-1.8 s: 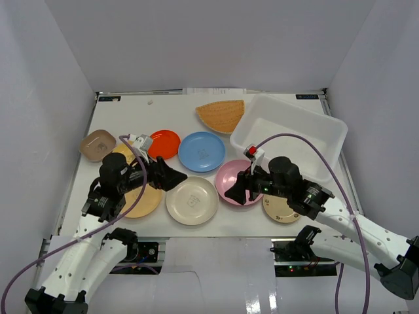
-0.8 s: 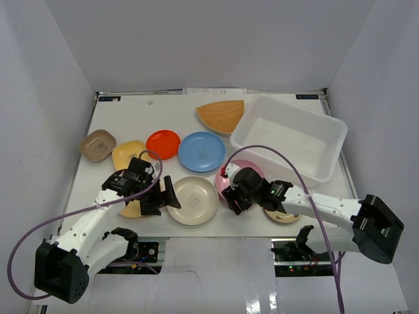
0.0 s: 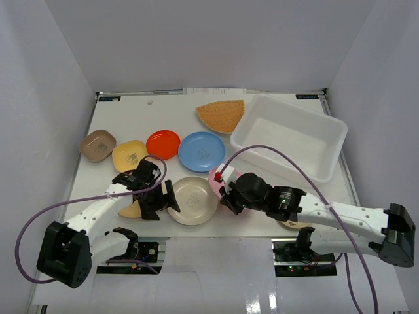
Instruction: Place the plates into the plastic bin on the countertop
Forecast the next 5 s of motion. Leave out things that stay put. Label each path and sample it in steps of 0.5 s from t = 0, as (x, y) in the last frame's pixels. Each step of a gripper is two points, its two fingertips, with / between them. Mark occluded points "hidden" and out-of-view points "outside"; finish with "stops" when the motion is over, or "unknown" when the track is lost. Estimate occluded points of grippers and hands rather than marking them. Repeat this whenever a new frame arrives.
pink round plate: (230, 184) (270, 149) (286, 132) (272, 142) (272, 142) (272, 142) hidden hidden hidden hidden hidden
cream round plate: (192, 200) (192, 200) (197, 203) (215, 180) (249, 135) (273, 128) (275, 138) stops
blue round plate: (202, 152) (202, 152) (202, 152) (202, 152) (202, 152) (202, 152) (202, 152) (202, 152) (201, 152) (203, 138) (218, 110)
robot's left gripper: (160, 218)/(179, 210) (164, 215)/(181, 210) (169, 213)/(178, 212) (183, 199)/(183, 199) (229, 124)/(229, 124) (254, 125)/(258, 125) (232, 118)/(250, 117) (156, 174)/(172, 170) (148, 198)/(165, 192) stops
robot's right gripper: (221, 200)/(221, 200) (256, 128)/(256, 128) (263, 136)/(271, 133) (260, 131)/(274, 128) (305, 132)/(305, 132) (292, 147)/(292, 147) (255, 159)/(259, 157) (203, 181)/(210, 172) (186, 171)/(191, 162) (191, 172)/(191, 172) (208, 126)/(208, 126)

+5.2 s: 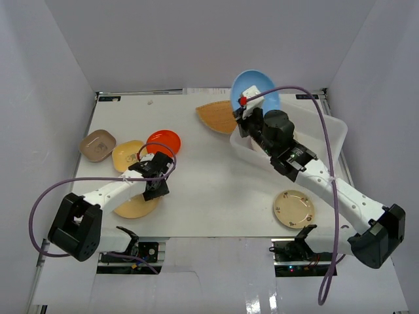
blue round plate: (255, 96) (284, 133) (275, 139) (274, 139) (276, 139) hidden hidden hidden hidden hidden hidden
yellow round plate: (136, 196) (142, 201) (194, 159) (259, 117) (276, 131) (275, 136) stops
fan-shaped woven plate: (222, 116) (222, 116) (222, 116) (222, 116) (222, 116) (222, 116) (222, 116) (221, 115) (218, 114) (213, 103) (259, 78)
robot's left gripper: (152, 198)/(162, 194) (157, 195)/(157, 195) (210, 149)/(210, 149) (280, 113)/(280, 113) (286, 132)/(296, 136) (269, 104)/(291, 112) (169, 162)/(189, 159) (148, 177)/(168, 172) (142, 174)/(161, 170) stops
robot's right gripper: (235, 112)/(235, 112) (261, 137)/(263, 136) (276, 114)/(276, 114) (298, 133)/(298, 133) (297, 147)/(297, 147) (279, 156)/(279, 156) (231, 158)/(235, 155) (199, 136)/(210, 121) (214, 136)/(217, 127) (199, 114)/(199, 114) (248, 92)/(248, 92)

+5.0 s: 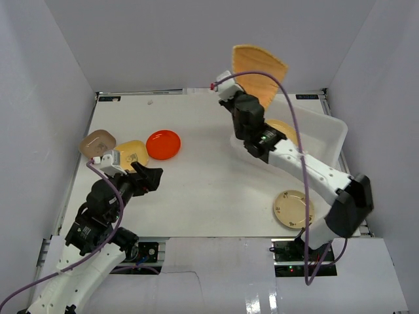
fan-shaped woven plate: (258, 74) (271, 117) (278, 134) stops
beige floral plate: (293, 209) (293, 209) (293, 209) (293, 209) (295, 211) (276, 208) (219, 192) (171, 173) (166, 167) (168, 166) (202, 164)
red-orange round plate: (163, 145) (163, 145) (163, 145) (163, 145) (163, 145) (163, 145) (163, 145) (163, 145) (163, 145) (164, 145) (235, 104)
robot's left gripper: (142, 172)/(161, 168) (152, 174)/(170, 171) (188, 205)/(201, 201) (236, 212)/(251, 213) (271, 206)/(282, 208) (269, 208)/(269, 208) (204, 193)/(204, 193) (150, 178)/(150, 178) (145, 171)/(145, 171) (146, 170)/(146, 170) (183, 165)/(183, 165)
robot's right gripper: (242, 90)/(242, 90) (262, 136)/(263, 136) (254, 138)/(265, 132) (257, 122)/(272, 118) (259, 147)/(269, 145) (258, 156)/(267, 154) (229, 158)/(237, 155) (188, 134)/(198, 133) (177, 144)/(185, 144) (179, 138)/(179, 138) (273, 89)/(273, 89)

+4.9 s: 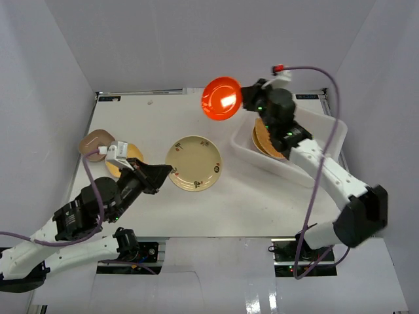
beige floral plate: (193, 164) (250, 165) (262, 149) (272, 135) (278, 137) (278, 136) (279, 136) (279, 136) (279, 136) hidden hidden
red-orange round plate: (221, 98) (308, 136) (308, 147) (306, 157) (301, 158) (300, 161) (300, 162) (303, 158) (297, 138) (285, 137) (280, 137)
robot's left gripper: (172, 165)/(172, 165) (229, 160)/(229, 160) (253, 135)/(253, 135) (255, 130)/(255, 130) (245, 131)/(262, 131) (238, 114)/(257, 115) (204, 136)/(222, 141) (186, 146)/(205, 154) (179, 150)/(198, 158) (170, 148)/(192, 152) (150, 142)/(174, 139)
robot's right gripper: (241, 90)/(241, 90) (304, 139)/(304, 139) (303, 138)/(303, 138) (304, 134)/(314, 140) (297, 133)/(309, 139) (289, 144)/(303, 148) (287, 151)/(298, 153) (294, 145)/(294, 145) (284, 123)/(284, 123) (258, 129)/(269, 126) (200, 122)/(213, 120)

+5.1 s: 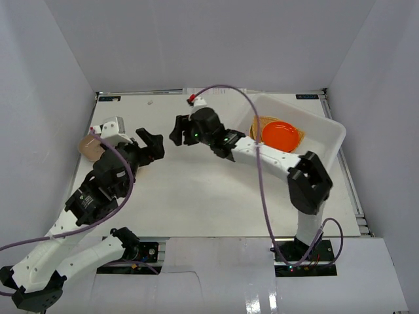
yellow square plate: (124, 160) (124, 160) (124, 160) (155, 155) (212, 117) (278, 127) (278, 138) stops
brown square plate: (97, 145) (97, 145) (97, 145) (97, 145) hidden (97, 145) (97, 145) (97, 145) (97, 145) (97, 145) (106, 140)
robot's left gripper: (137, 141)/(161, 135) (122, 158)/(145, 149) (123, 158)/(146, 149) (121, 153)/(144, 144) (107, 123)/(127, 110) (98, 167)/(107, 147) (100, 181)/(104, 161) (108, 176)/(107, 157) (111, 168)/(110, 148) (111, 161)/(108, 143) (113, 154)/(113, 154)
robot's right gripper: (171, 135)/(184, 133) (140, 152)/(151, 153) (138, 159)/(145, 159) (162, 159)/(162, 159) (234, 119)/(234, 119) (298, 135)/(298, 135) (292, 139)/(300, 142) (286, 134)/(296, 137) (266, 142)/(275, 144) (262, 143)/(270, 144) (263, 141)/(271, 142)

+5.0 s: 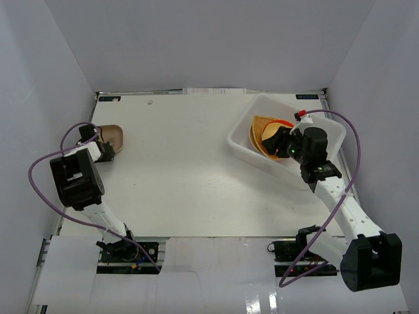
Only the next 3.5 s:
brown square plate: (107, 140) (178, 108) (264, 95) (280, 121) (281, 120) (282, 128) (282, 136) (282, 137)
robot's left gripper: (113, 154)/(113, 154) (168, 123)/(168, 123) (250, 106)/(250, 106) (264, 130)/(264, 130) (265, 129)/(265, 129) (263, 131)/(269, 130) (262, 128)/(275, 126) (212, 118)/(231, 125)
robot's right gripper: (263, 141)/(271, 142) (271, 125)/(277, 125) (305, 106)/(305, 106) (307, 110)/(307, 110) (303, 114)/(303, 114) (304, 116)/(304, 116) (302, 117)/(304, 118) (298, 130)/(320, 131)

